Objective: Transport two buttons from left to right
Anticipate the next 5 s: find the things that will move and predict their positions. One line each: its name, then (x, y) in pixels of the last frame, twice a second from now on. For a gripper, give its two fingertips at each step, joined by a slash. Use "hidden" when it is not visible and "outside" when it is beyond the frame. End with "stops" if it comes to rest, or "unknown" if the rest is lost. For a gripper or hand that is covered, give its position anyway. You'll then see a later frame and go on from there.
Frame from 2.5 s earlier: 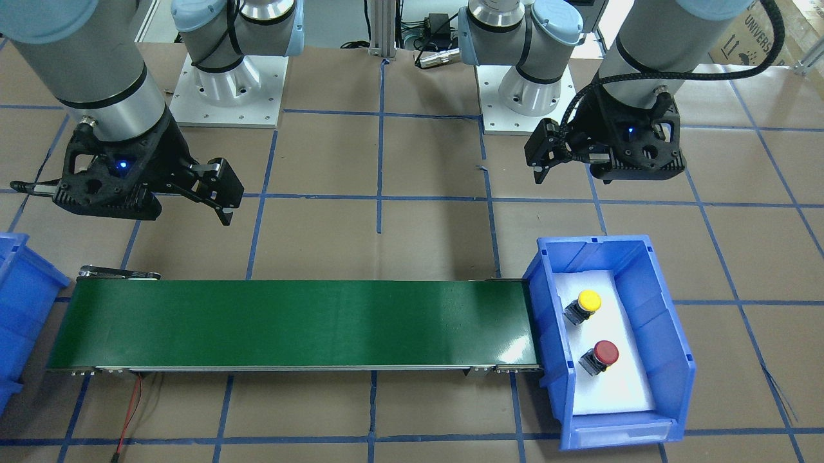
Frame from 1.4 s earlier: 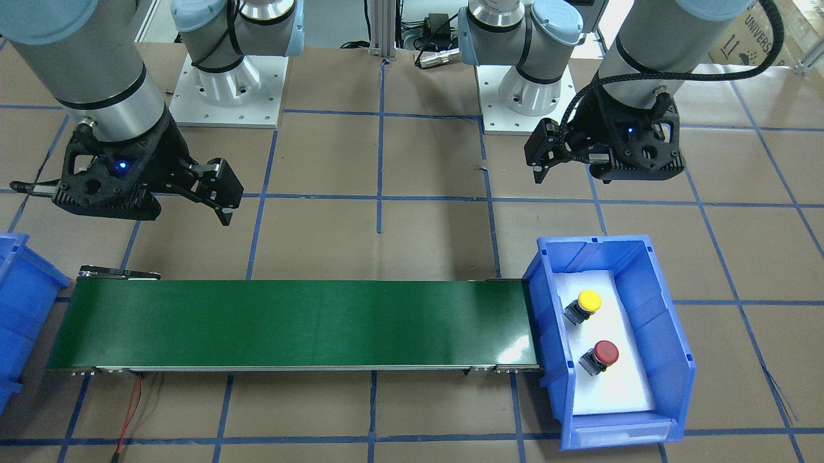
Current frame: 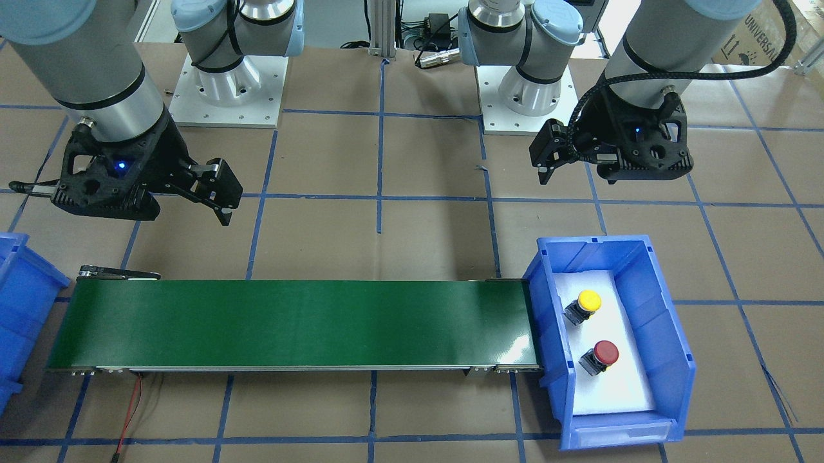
robot's left gripper: (604, 180)/(543, 181) (604, 181)/(543, 181) (604, 183)/(543, 183) (631, 199)/(572, 198) (685, 231)/(629, 232) (713, 256)/(661, 259) (707, 274)/(658, 281) (661, 282)/(612, 291) (636, 278)/(592, 292) (620, 284)/(580, 302) (609, 295)/(573, 314)

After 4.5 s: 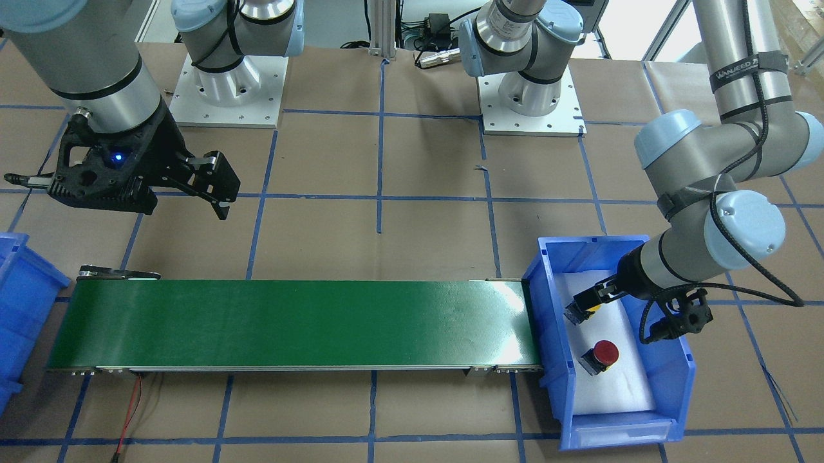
yellow push button: (583, 306) (583, 306) (584, 306) (586, 305) (596, 289) (604, 275) (561, 293) (518, 311) (486, 323) (481, 323) (474, 322)
robot's left gripper: (619, 285)/(579, 303) (609, 296)/(573, 315) (597, 304)/(576, 315) (600, 305)/(584, 313) (625, 287)/(606, 294) (621, 271)/(598, 276) (542, 290)/(518, 286) (508, 312)/(485, 303) (500, 327)/(478, 319) (496, 325)/(470, 318) (522, 320)/(466, 306)
robot's right gripper: (224, 215)/(156, 210) (223, 215)/(156, 210) (222, 217)/(154, 211) (218, 217)/(151, 212) (213, 218)/(146, 212) (211, 219)/(145, 213) (211, 219)/(144, 214) (211, 219)/(144, 214) (209, 216)/(141, 211) (210, 219)/(142, 213) (207, 231)/(141, 227)

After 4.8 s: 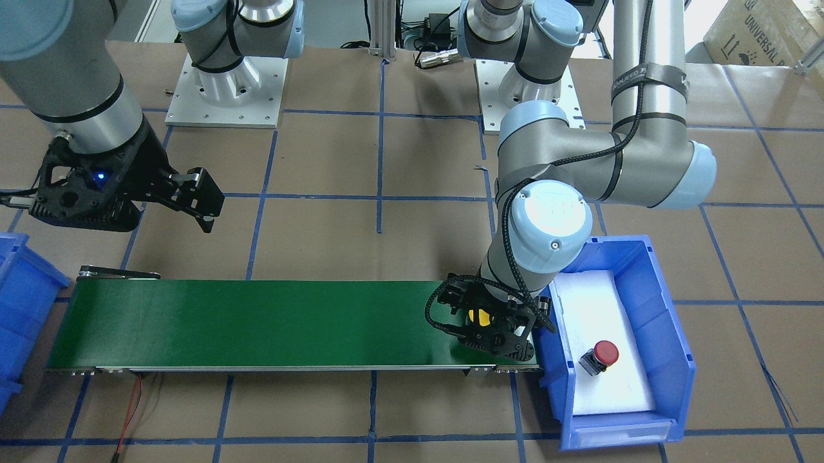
yellow push button: (478, 323) (469, 321) (461, 320) (452, 320) (444, 320) (436, 320) (428, 320) (420, 320) (411, 320) (403, 320) (394, 320)
red push button: (599, 356) (599, 356) (599, 356) (599, 356) (599, 356) (601, 355) (604, 354) (607, 353) (589, 331) (568, 306) (538, 302)
robot's left gripper: (509, 323)/(458, 310) (580, 325)/(521, 317) (667, 340)/(612, 346) (650, 339)/(605, 359) (632, 348)/(592, 371) (621, 348)/(587, 370) (613, 352)/(592, 365) (614, 353)/(600, 362) (626, 333)/(611, 341) (608, 302)/(591, 309) (544, 299)/(524, 303)
robot's right gripper: (208, 227)/(141, 221) (205, 232)/(138, 232) (192, 234)/(122, 241) (163, 235)/(91, 250) (101, 248)/(33, 282) (80, 273)/(32, 322) (96, 284)/(60, 334) (110, 287)/(78, 338) stops

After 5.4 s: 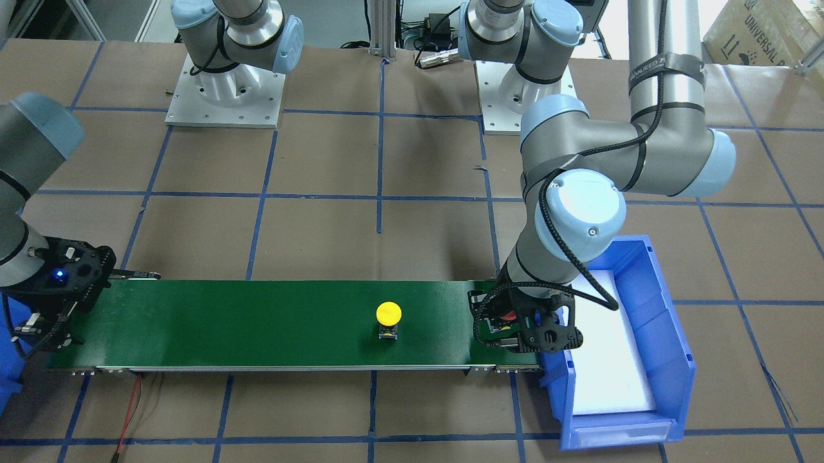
yellow push button: (388, 320) (380, 320) (372, 320) (364, 320) (356, 320) (346, 320) (337, 320) (328, 320) (320, 320) (311, 320) (303, 320)
red push button: (507, 322) (498, 324) (490, 326) (485, 325) (481, 324) (473, 322) (464, 322) (456, 322) (447, 322) (439, 322) (431, 322)
robot's left gripper: (513, 316)/(493, 318) (502, 321)/(482, 322) (501, 325)/(481, 324) (512, 330)/(475, 328) (532, 316)/(475, 313) (562, 267)/(501, 264) (611, 202)/(548, 201) (609, 199)/(546, 198) (603, 201)/(542, 200) (620, 183)/(558, 185) (618, 180)/(556, 181)
robot's right gripper: (106, 288)/(80, 340) (108, 289)/(82, 341) (108, 288)/(83, 340) (111, 288)/(86, 340) (115, 288)/(91, 340) (116, 288)/(92, 340) (116, 288)/(92, 340) (117, 288)/(93, 340) (117, 288)/(94, 340) (120, 289)/(98, 341) (126, 291)/(106, 343)

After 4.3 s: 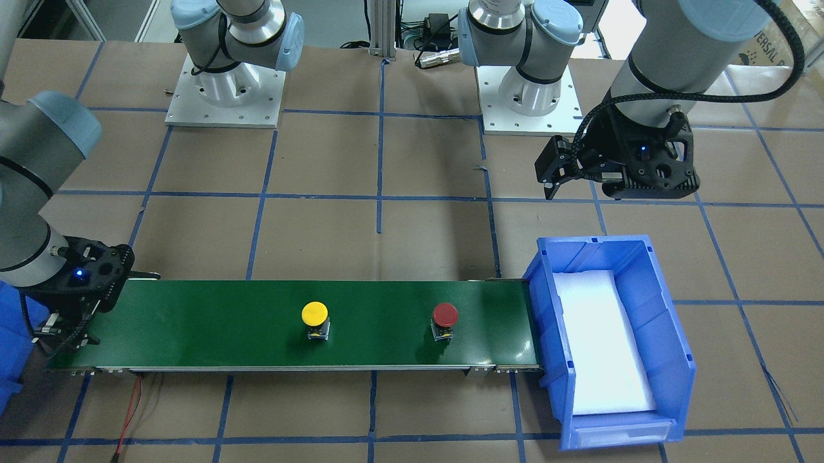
yellow push button: (315, 320) (307, 320) (299, 320) (290, 320) (282, 320) (273, 320) (264, 320) (256, 320) (248, 320) (240, 320) (232, 320)
red push button: (443, 322) (435, 322) (426, 322) (418, 322) (410, 322) (402, 322) (394, 322) (386, 322) (378, 322) (369, 322) (361, 322)
robot's left gripper: (611, 195)/(549, 195) (621, 179)/(558, 181) stops
robot's right gripper: (118, 288)/(95, 340) (122, 290)/(100, 342) (129, 291)/(109, 343) (128, 291)/(108, 344) (127, 291)/(107, 344) (129, 292)/(110, 344) (139, 295)/(120, 347) stops

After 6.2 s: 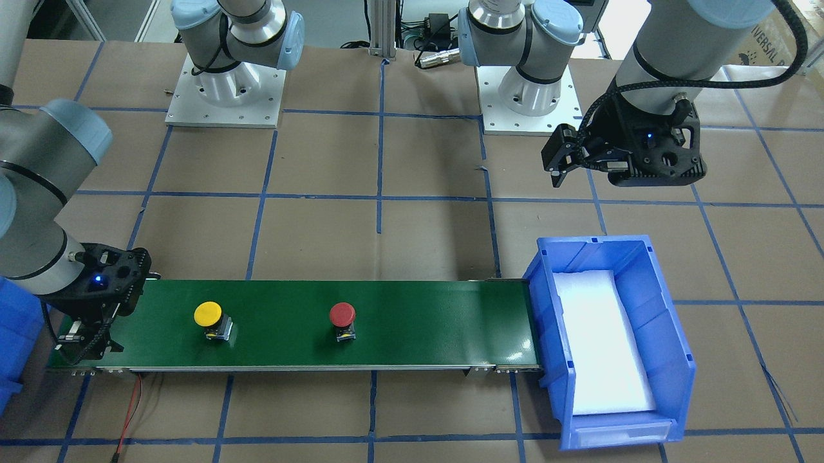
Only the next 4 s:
yellow push button: (214, 320) (205, 320) (197, 320) (189, 321) (182, 322) (174, 322) (167, 322) (159, 322) (153, 322)
red push button: (342, 322) (335, 322) (327, 322) (319, 322) (310, 322) (303, 322) (296, 322) (288, 322) (283, 322)

